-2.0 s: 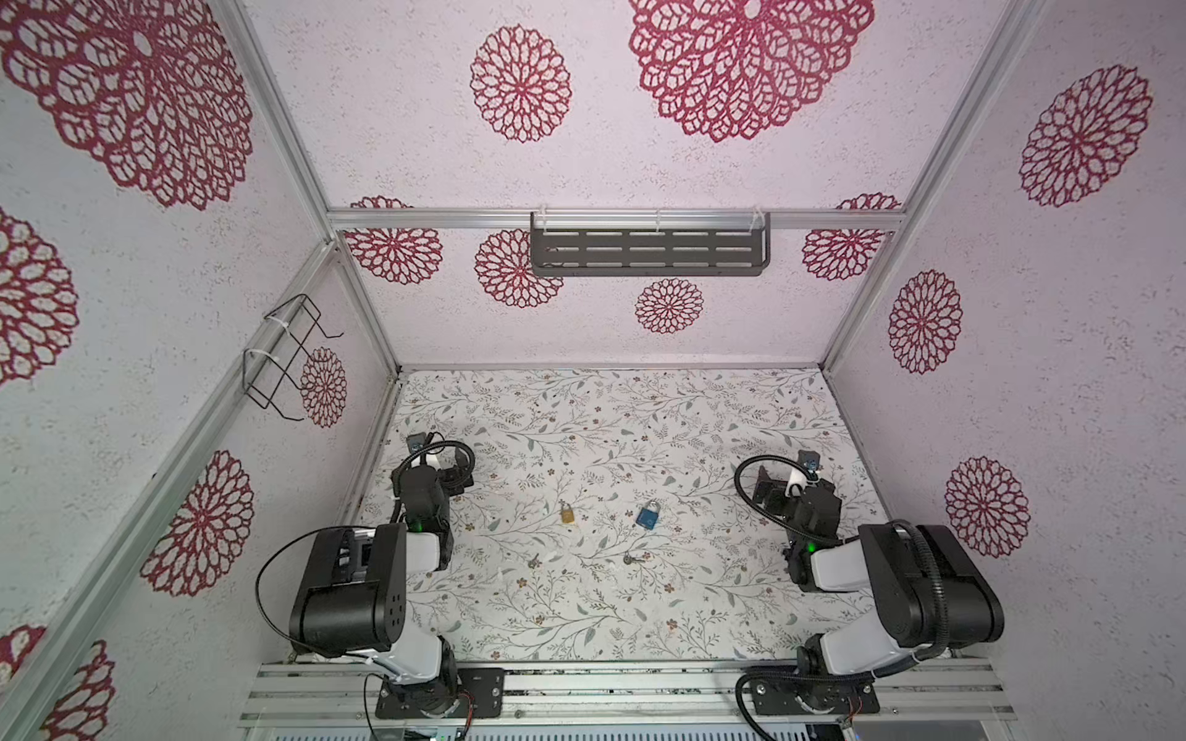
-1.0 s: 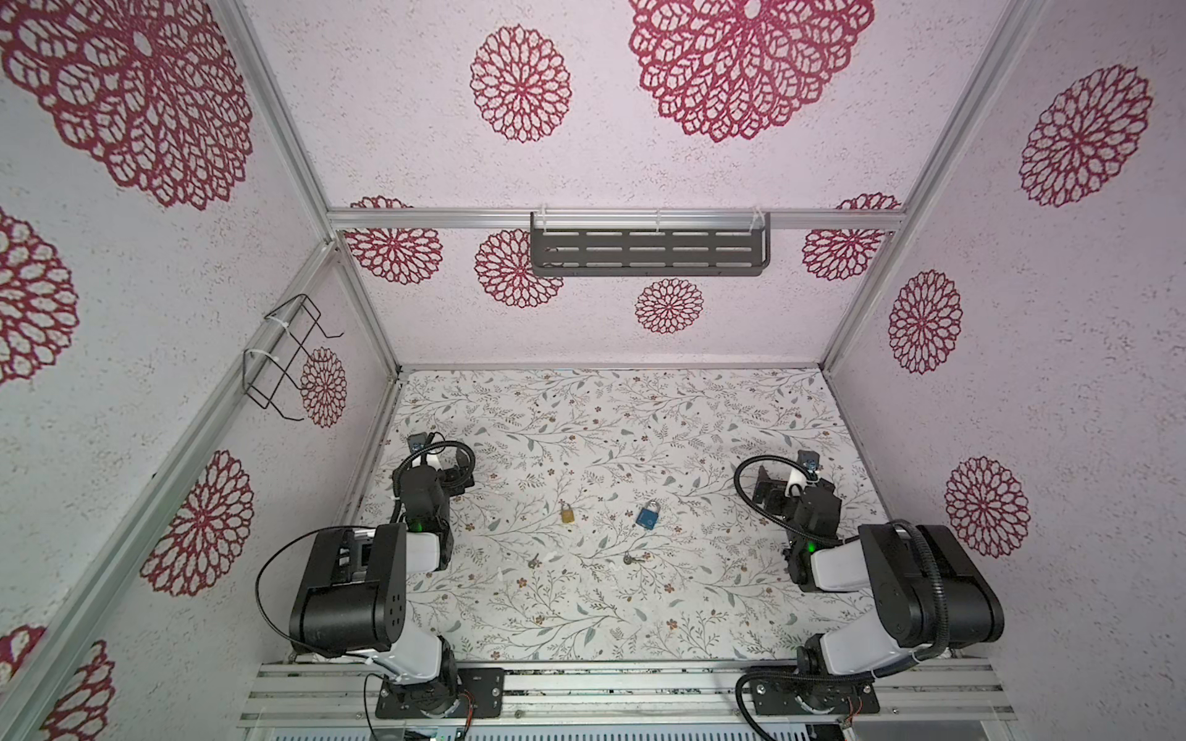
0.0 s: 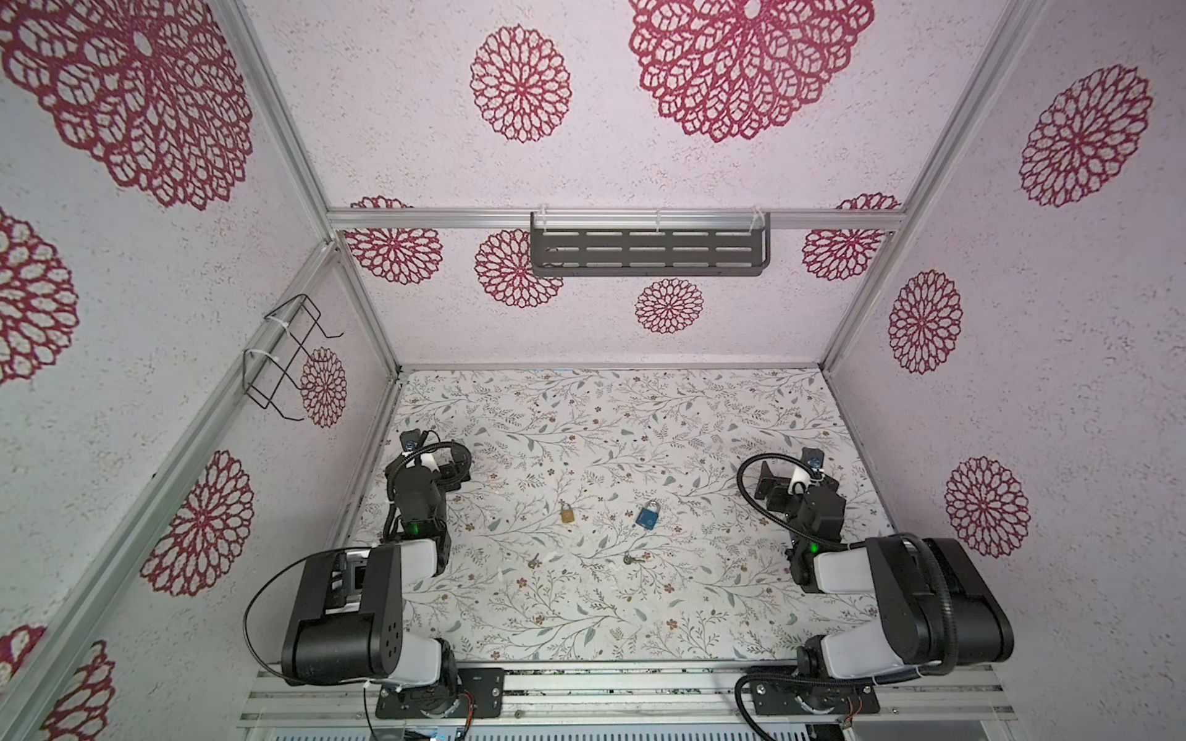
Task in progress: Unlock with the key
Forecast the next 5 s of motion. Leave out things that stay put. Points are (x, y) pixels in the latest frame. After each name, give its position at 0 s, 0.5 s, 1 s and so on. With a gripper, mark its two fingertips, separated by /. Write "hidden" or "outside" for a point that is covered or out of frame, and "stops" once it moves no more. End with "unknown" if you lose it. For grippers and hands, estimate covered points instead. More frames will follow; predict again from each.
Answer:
robot's left gripper: (404, 455)/(452, 444) (397, 451)/(446, 435) (389, 473)/(423, 440) (427, 490)/(456, 459) (491, 502)/(525, 483) (533, 526)/(571, 514) (541, 534)/(579, 521) (542, 536)/(580, 521) (542, 537)/(580, 522) (543, 538)/(581, 523) (543, 519)/(585, 515)
robot's right gripper: (765, 464)/(812, 470) (778, 454)/(827, 466) (779, 457)/(821, 477) (751, 471)/(790, 490) (674, 499)/(717, 502) (634, 531)/(676, 523) (621, 554)/(650, 547) (619, 554)/(635, 550) (621, 554)/(628, 552) (624, 550)/(625, 549) (621, 529)/(622, 529)

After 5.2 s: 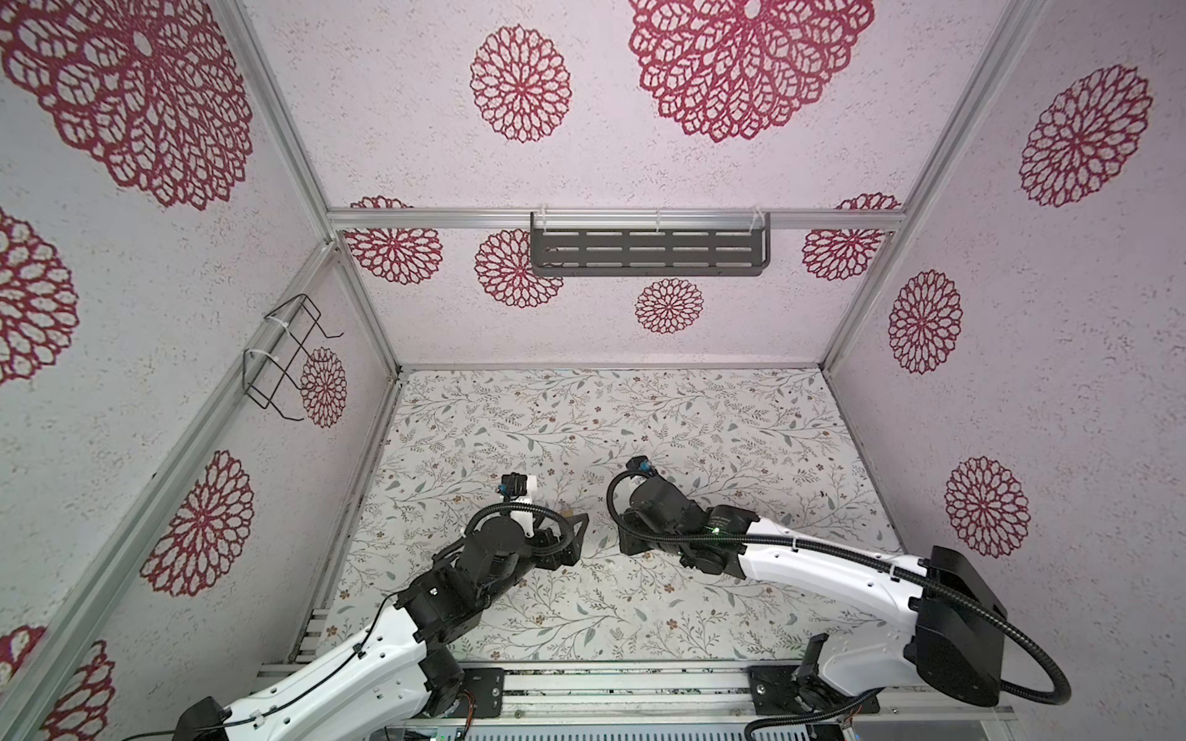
small metal key: hidden hidden (608, 498) (607, 496) (607, 495) (616, 505) (630, 520) (629, 519) (626, 516) (624, 504) (623, 476)
robot's left gripper: (544, 515)/(587, 519) (557, 509)/(595, 533) (591, 507)/(615, 530) (614, 508)/(624, 520) (620, 512)/(622, 515) (619, 519)/(621, 521) (628, 527)/(629, 529) (631, 525)/(632, 527) (632, 526)/(633, 528) (624, 514)/(635, 533) (586, 493)/(606, 507)
robot's right gripper: (620, 522)/(621, 521) (619, 505)/(621, 504) (613, 500)/(614, 499) (612, 496)/(613, 496) (611, 492)/(613, 492) (622, 489)/(642, 485) (619, 515)/(631, 499) (618, 521)/(623, 507) (621, 518)/(623, 513) (625, 507)/(626, 505) (632, 479)/(633, 478)

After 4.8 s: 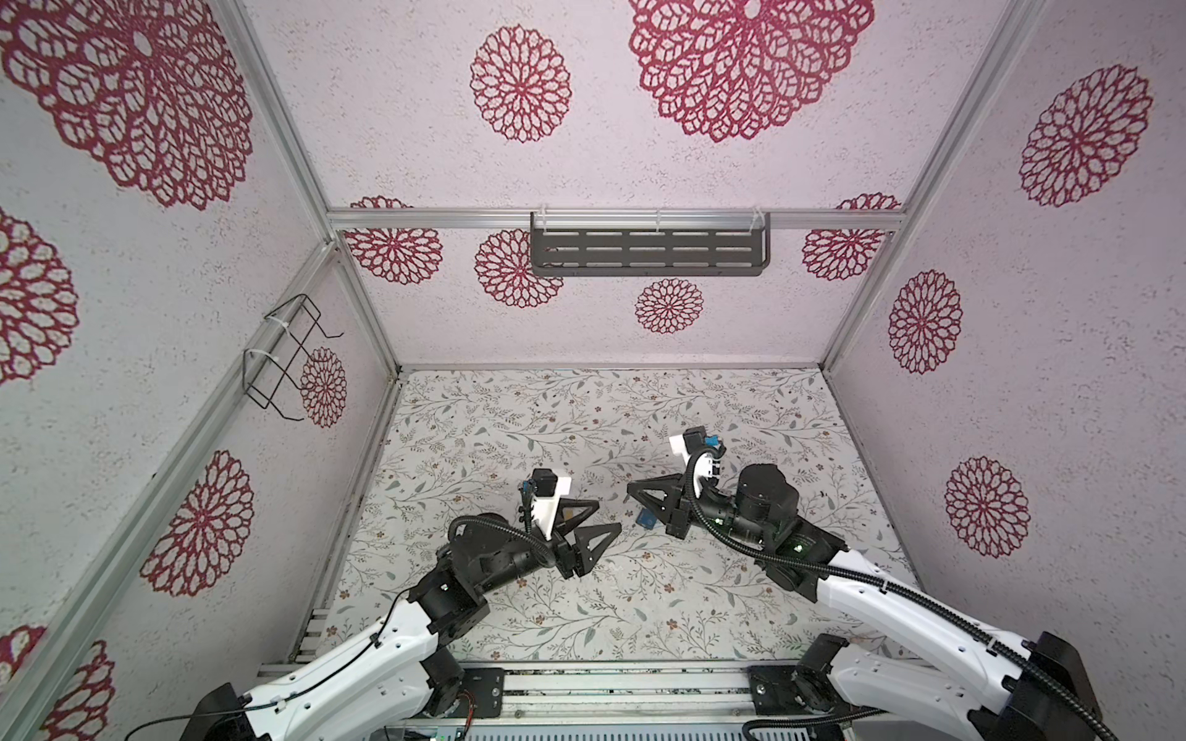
small metal key: (623, 485) (622, 462) (612, 458) (612, 453) (614, 453) (613, 467) (610, 485) (620, 491) stops
robot's left gripper: (598, 504)/(620, 527) (586, 475)/(597, 476) (602, 460)/(607, 459) (606, 462)/(609, 461) (609, 457)/(609, 457) (602, 459)/(603, 459) (602, 484)/(604, 485) (614, 491)/(616, 492) stops
robot's right gripper: (629, 488)/(630, 487) (625, 466)/(626, 466) (615, 464)/(616, 464) (616, 457)/(617, 456) (615, 454)/(617, 453) (639, 454)/(650, 449) (637, 496)/(648, 485) (635, 504)/(638, 493) (629, 501)/(628, 493) stops

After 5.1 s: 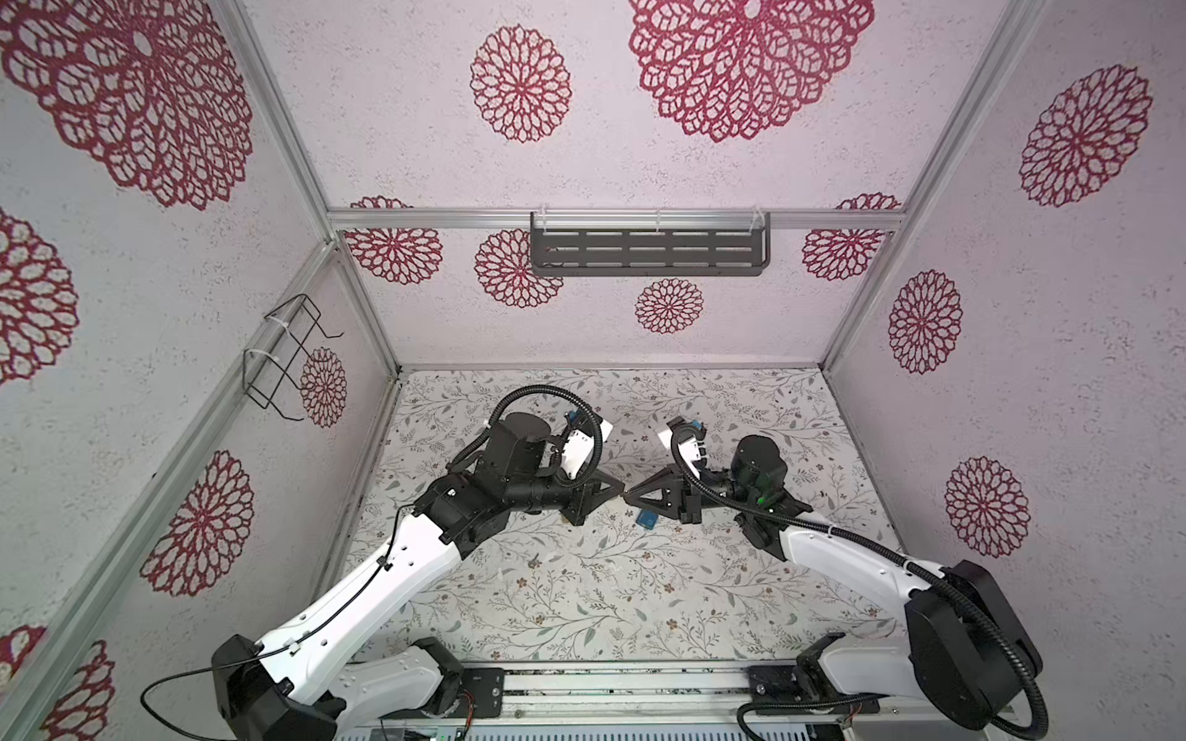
small metal key: (623, 493) (626, 495) (646, 500) (681, 500) (701, 514) stops
robot's left gripper: (620, 486)/(622, 488) (617, 483)/(624, 489) (603, 449)/(634, 463) (606, 481)/(647, 483) (620, 490)/(660, 492) (629, 507)/(664, 511) (636, 515)/(668, 520) (627, 517)/(654, 519) (614, 523)/(640, 520) stops
robot's right gripper: (627, 500)/(626, 498) (628, 497)/(627, 496) (653, 504)/(653, 504) (689, 513)/(689, 513) (710, 522)/(710, 523) stops

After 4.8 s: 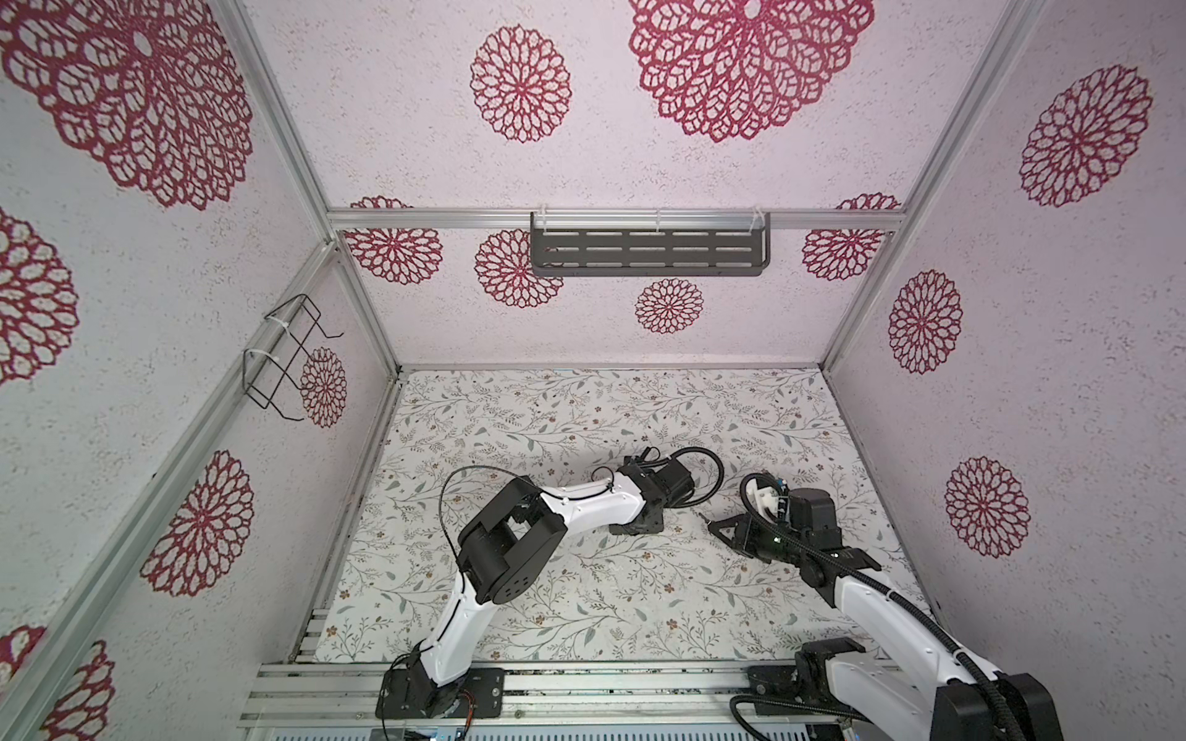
small metal key: (702, 519) (700, 519) (691, 511) (666, 515) (637, 514) (617, 509) (610, 506) stops
robot's left gripper: (619, 522)/(641, 521) (619, 521)/(638, 520) (607, 506)/(627, 500) (600, 501)/(615, 489) (592, 496)/(603, 481) stops
robot's right gripper: (709, 528)/(710, 529) (708, 529)/(709, 530) (697, 522)/(698, 522) (674, 527)/(675, 527) (641, 528)/(643, 528) (621, 520)/(622, 520) (613, 517)/(615, 516) stops

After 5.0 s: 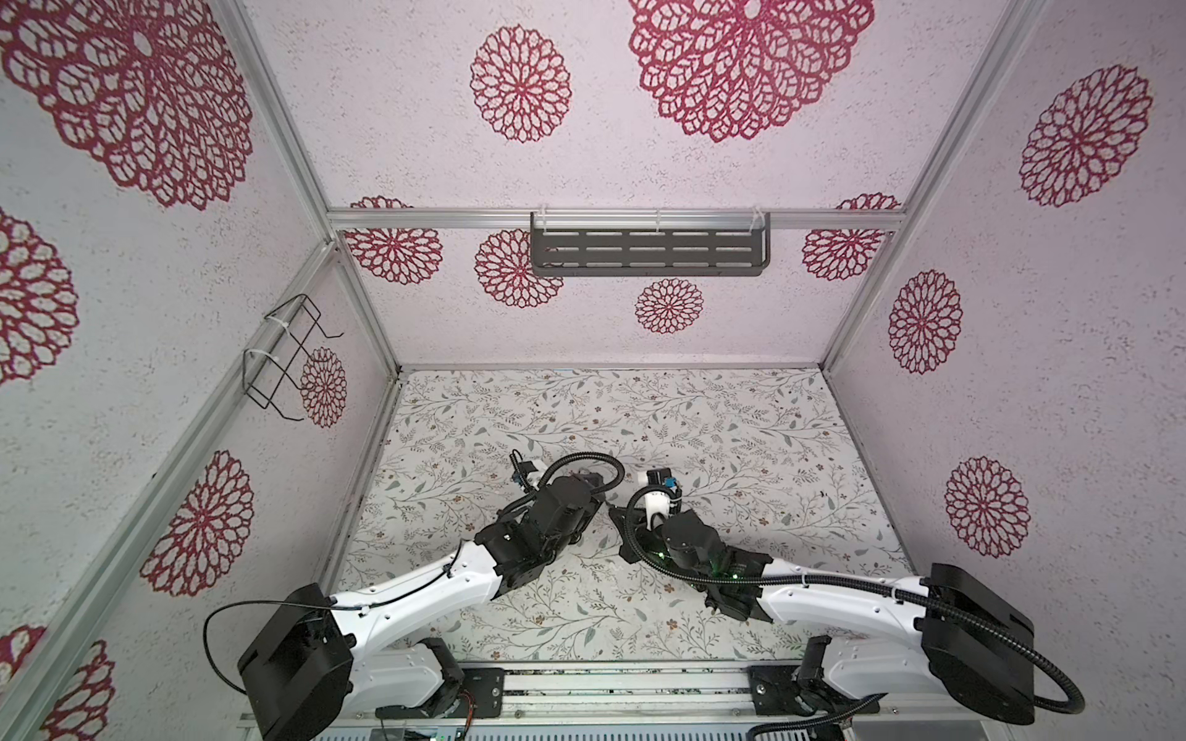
robot's right gripper: (612, 511)/(613, 510) (606, 507)/(607, 506) (599, 499)/(600, 499) (593, 500)/(602, 498) (599, 498)/(607, 497) (599, 503)/(601, 502) (599, 501)/(600, 501) (607, 497)/(614, 495) (606, 493)/(614, 493) (602, 490)/(606, 490) (601, 486)/(602, 486)

